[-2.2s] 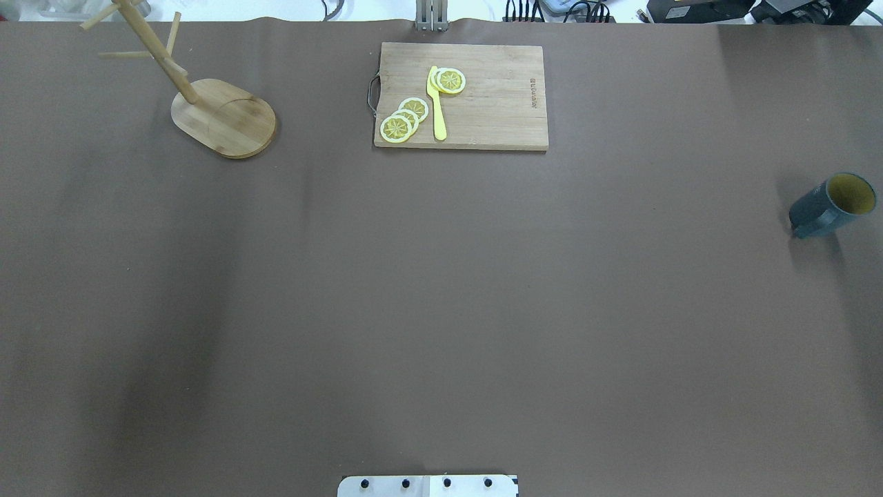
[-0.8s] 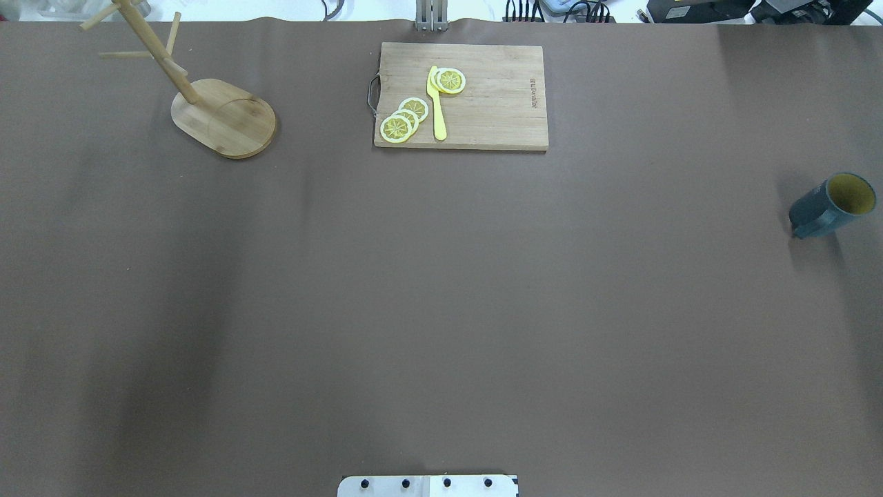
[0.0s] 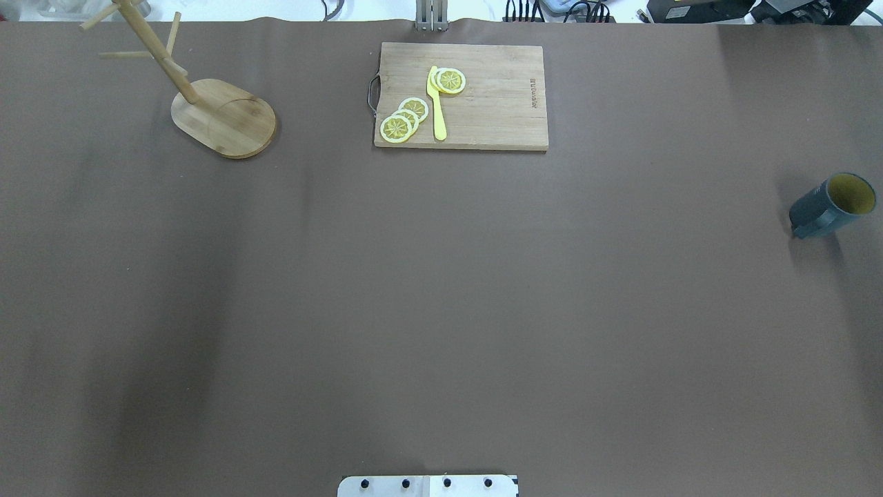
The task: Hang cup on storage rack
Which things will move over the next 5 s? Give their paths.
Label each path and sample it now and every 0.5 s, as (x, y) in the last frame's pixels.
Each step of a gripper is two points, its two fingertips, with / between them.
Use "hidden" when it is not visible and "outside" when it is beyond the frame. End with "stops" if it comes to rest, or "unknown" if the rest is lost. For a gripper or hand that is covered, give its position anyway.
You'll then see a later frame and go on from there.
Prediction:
blue mug with yellow interior: (832, 206) (832, 206) (832, 206) (832, 206) (832, 206) (779, 200) (684, 189) (598, 195) (530, 232) (461, 269) (413, 295)
robot's right gripper: outside outside (865, 183)/outside (847, 186)/outside (847, 195)/outside (858, 194)/(861, 194) (775, 175)/(777, 175) (598, 195)/(600, 195) (477, 243)/(479, 243) (442, 289)/(445, 289) (437, 301)/(447, 302)

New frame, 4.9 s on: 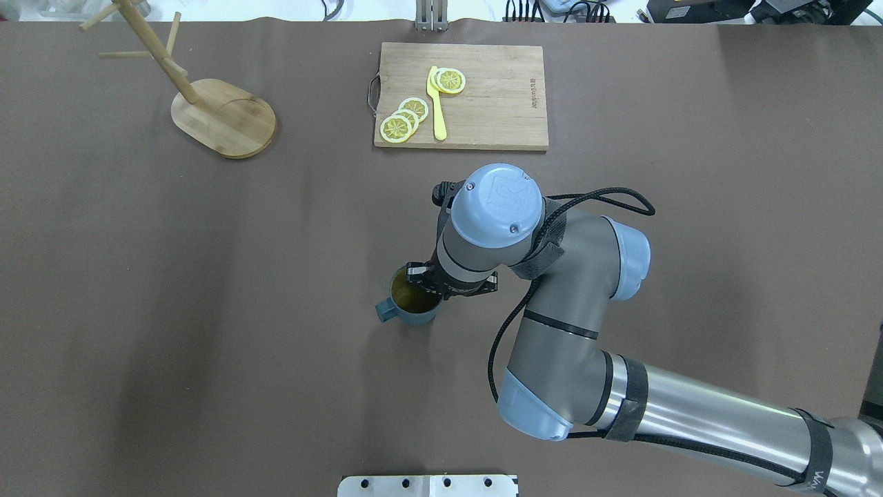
robot's left gripper: outside outside outside/(22, 187) (148, 166)/(165, 209) (290, 245)/(313, 288) (357, 282)/(384, 324) (367, 286)/(392, 323) (371, 290)/(394, 325) (374, 293)/(397, 328) stops
robot's right gripper: (441, 300)/(444, 300) (422, 292)/(467, 297) (504, 245)/(561, 250) (618, 216)/(672, 213) (716, 205)/(768, 193) (753, 205)/(805, 191) (763, 209)/(815, 195) stops

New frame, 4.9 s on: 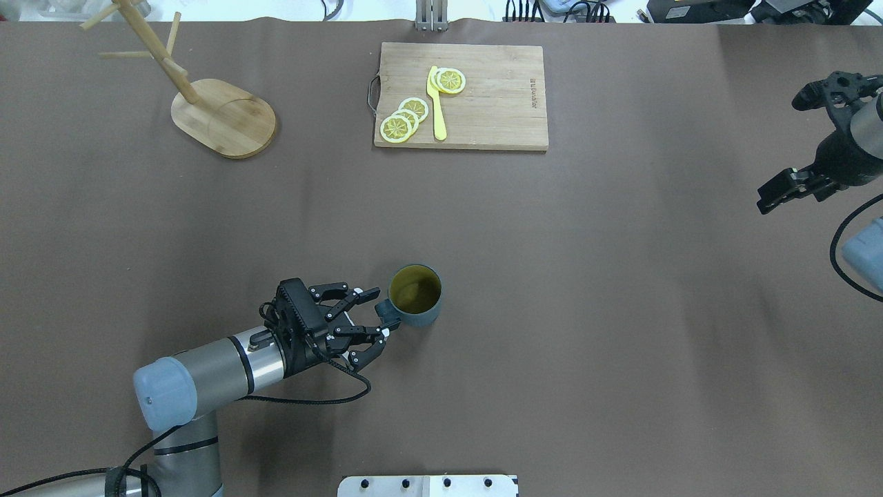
blue mug with yellow interior: (413, 295) (413, 292) (412, 286) (411, 243) (376, 165) (324, 81) (282, 20) (261, 3) (235, 0) (214, 0) (194, 0)
robot's left gripper: (378, 298)/(398, 327) (382, 305)/(390, 317) (385, 304)/(391, 313) (386, 271)/(394, 278) (347, 184)/(354, 186) (294, 113)/(299, 108) (258, 44)/(259, 33) (235, 19)/(233, 6) outside (194, 3)/outside outside
robot's right gripper: (761, 210)/(813, 197) (761, 209)/(812, 197) (761, 209)/(812, 197) (764, 210)/(816, 197) (780, 206)/(833, 194) (830, 198)/outside (857, 197)/outside (859, 195)/outside stops

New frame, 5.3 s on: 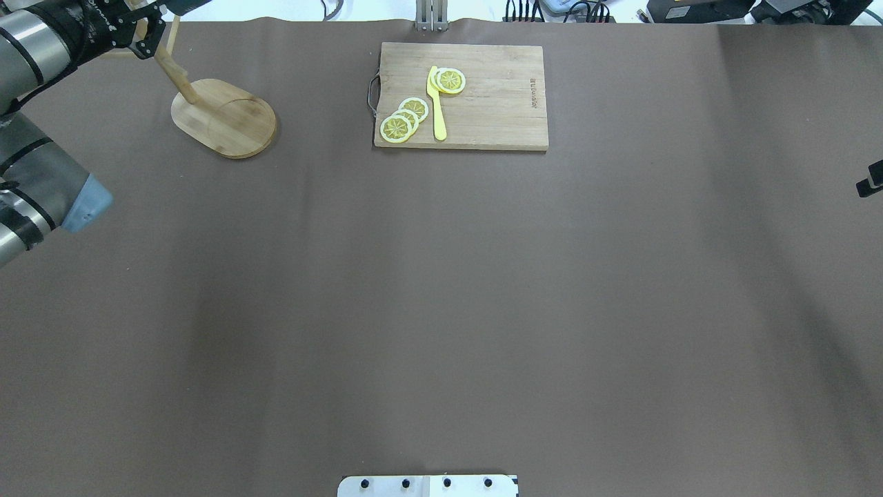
robot's left gripper: (171, 3)/outside (159, 6)/outside (152, 11)/outside (146, 20)/(136, 7) (147, 21)/(136, 7) (156, 40)/outside (125, 51)/outside (60, 84)/(42, 33) outside/(7, 92) outside outside
robot's right gripper: (861, 190)/outside (860, 190)/outside (860, 189)/outside (860, 189)/outside (860, 189)/outside (860, 189)/outside (865, 185)/outside (882, 178)/outside outside outside outside

